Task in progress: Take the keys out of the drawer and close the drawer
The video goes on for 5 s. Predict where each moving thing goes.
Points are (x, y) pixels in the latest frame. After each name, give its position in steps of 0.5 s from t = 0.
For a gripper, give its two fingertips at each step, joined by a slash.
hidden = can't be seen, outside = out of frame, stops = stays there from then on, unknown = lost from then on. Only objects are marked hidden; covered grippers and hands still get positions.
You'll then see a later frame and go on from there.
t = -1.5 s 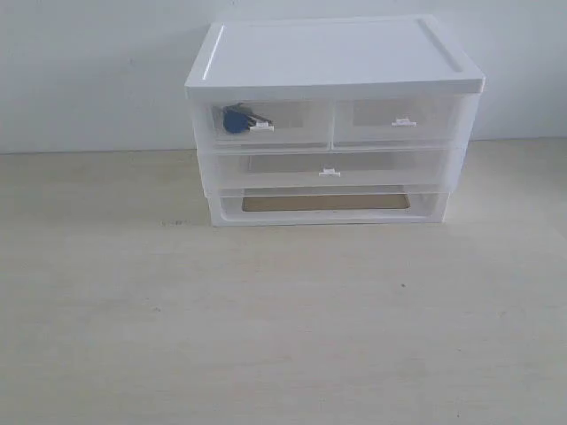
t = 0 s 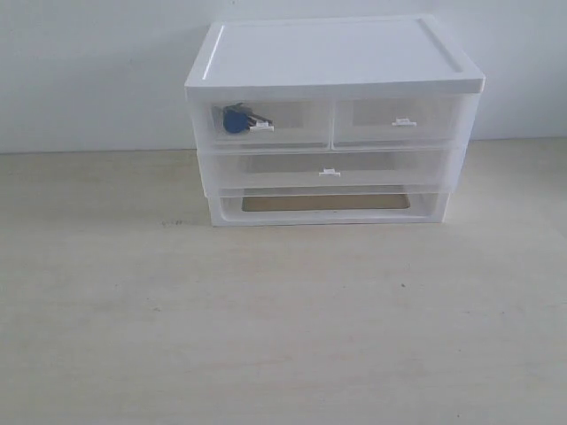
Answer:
keys with blue fob: (242, 119) (242, 119) (242, 119) (242, 119) hidden hidden hidden hidden (237, 147) (237, 147) hidden
small clear plastic drawer: (265, 120) (265, 120) (265, 120) (265, 120) (265, 120) (265, 120) (264, 121) (262, 131) (260, 137) stops
robot's left gripper: outside (57, 121)/(60, 123) (197, 161)/(199, 164) (222, 139)/(224, 141) (236, 119)/(254, 143) (260, 115)/(266, 141) (260, 127)/(260, 131) (261, 149)/(261, 153) (267, 201)/(267, 205) (251, 135)/(257, 187) (263, 137)/(263, 169)
robot's right gripper: outside (495, 97)/(497, 97) (432, 130)/(433, 130) (418, 122)/(419, 122) (417, 128)/(418, 128) stops

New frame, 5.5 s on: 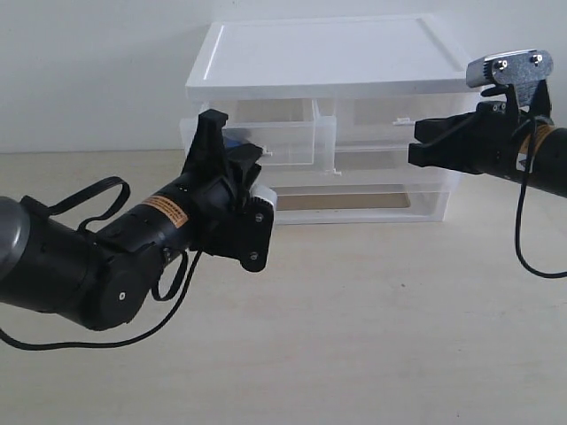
keys with blue fob: (236, 145) (234, 148) (237, 164) (236, 175) (236, 181) stops
small clear plastic drawer: (260, 135) (257, 139) (262, 154) (262, 162) (262, 166) stops
robot's left gripper: (257, 153)/(256, 165) (258, 154)/(257, 158) (266, 190)/(266, 193) (271, 199)/(270, 207) (279, 184)/(298, 237) (221, 60)/(246, 69) (240, 69)/(284, 86) (209, 109)/(250, 130) (218, 117)/(256, 140) (245, 89)/(285, 110) (240, 147)/(276, 172)

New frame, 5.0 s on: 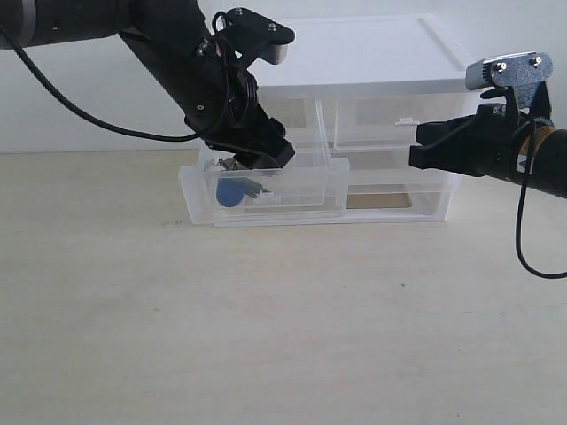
keys with blue fob: (237, 182) (235, 183) (234, 183) (233, 183) (237, 182) (239, 177) (239, 167) stops
robot's left gripper: (240, 147)/(275, 173) (254, 171)/(261, 176) (259, 137)/(262, 140) (252, 124)/(246, 161) (253, 159)/(244, 189) (246, 154)/(246, 159) (260, 134)/(260, 137) (258, 119)/(259, 155) (256, 162)/(256, 166) (268, 127)/(268, 131) (272, 146)/(271, 169)

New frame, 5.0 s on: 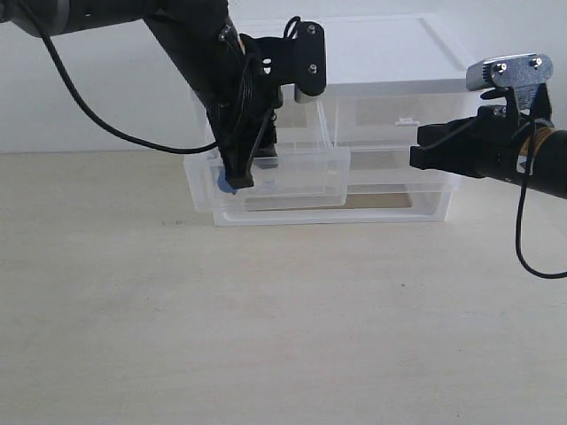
keys with blue fob: (237, 166) (236, 171) (236, 174) (235, 172) (234, 169) (235, 170) (235, 171) (235, 170) (234, 172) (235, 184) (233, 182)
small clear plastic drawer: (266, 160) (263, 163) (262, 165) (263, 166) (263, 166) (263, 165) (263, 166) (264, 167) (262, 167) (263, 175) (262, 173)
robot's left gripper: (272, 146)/(271, 169) (261, 176)/(261, 180) (267, 137)/(266, 154) (250, 148)/(251, 177) (259, 141)/(259, 145) (256, 110)/(259, 147) (248, 153)/(248, 164) (299, 147)/(299, 151) (239, 110)/(241, 113) (249, 153)/(250, 156) (278, 95)/(280, 98)

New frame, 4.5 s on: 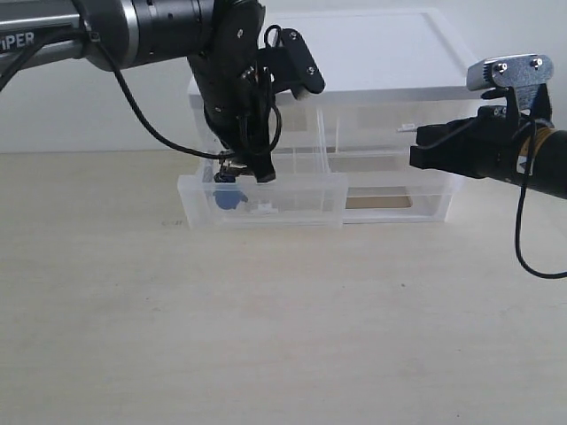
robot's left gripper: (249, 153)/(250, 156) (278, 95)/(280, 98) (213, 64)/(216, 67) outside outside outside outside outside outside stops
robot's right gripper: (421, 134)/(422, 133) (421, 134)/(422, 134) (412, 137)/(413, 137) (432, 91)/(433, 91) (466, 44)/(468, 44) (466, 44)/(467, 43) (466, 43)/(467, 43) (466, 43)/(467, 43) (466, 43)/(467, 43) outside outside

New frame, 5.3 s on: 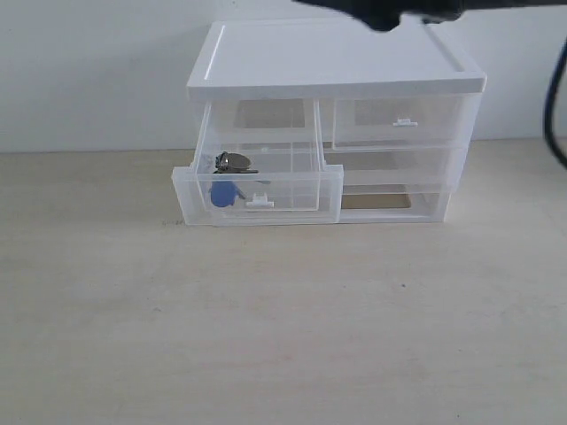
keys with blue fob: (231, 180) (231, 180) (231, 180) (231, 180) (230, 179) (227, 177) (222, 177) (245, 176) (274, 174) (270, 177) (275, 175)
small clear plastic drawer: (260, 171) (260, 171) (260, 171) (260, 171) (257, 171) (251, 172) stops
robot's right gripper: outside (334, 34)/(373, 1) (235, 96)/(269, 71) (216, 140)/(242, 115) (224, 181)/(246, 154) (275, 158)/(275, 158) (197, 155)/(214, 139) (225, 161)/(232, 155) (274, 153)/(274, 152) (241, 175)/(270, 150) (256, 171)/(265, 162)

